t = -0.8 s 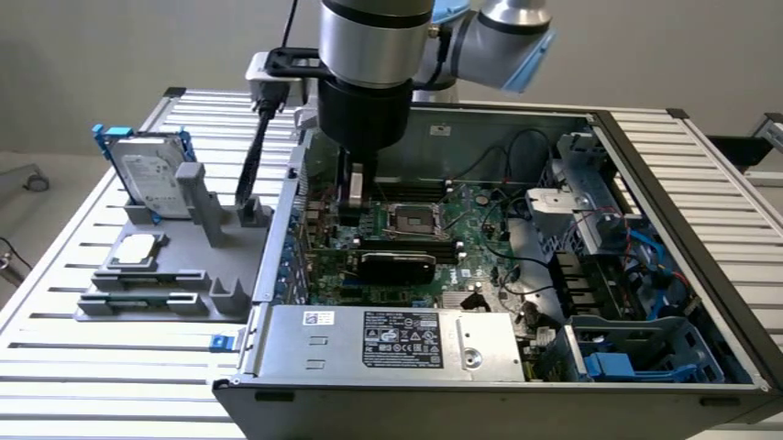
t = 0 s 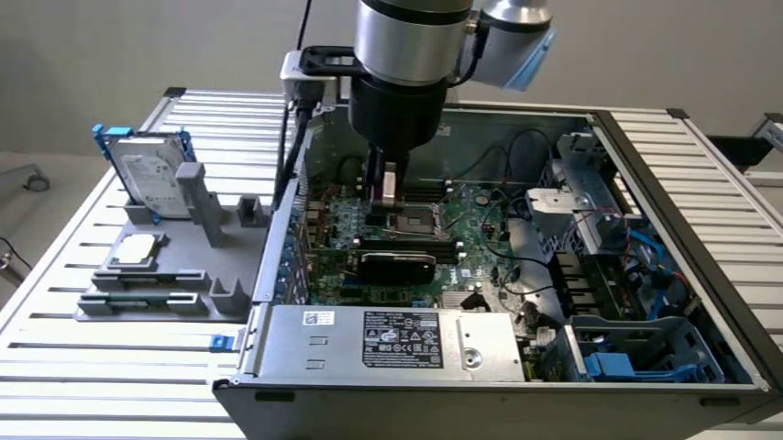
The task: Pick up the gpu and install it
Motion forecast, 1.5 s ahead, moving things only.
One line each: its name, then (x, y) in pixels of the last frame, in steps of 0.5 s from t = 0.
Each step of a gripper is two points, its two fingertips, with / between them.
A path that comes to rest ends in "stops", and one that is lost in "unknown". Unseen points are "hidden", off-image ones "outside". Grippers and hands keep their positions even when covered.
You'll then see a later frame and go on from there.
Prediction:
gripper: (375, 220)/(375, 220) (391, 220)/(391, 220) stops

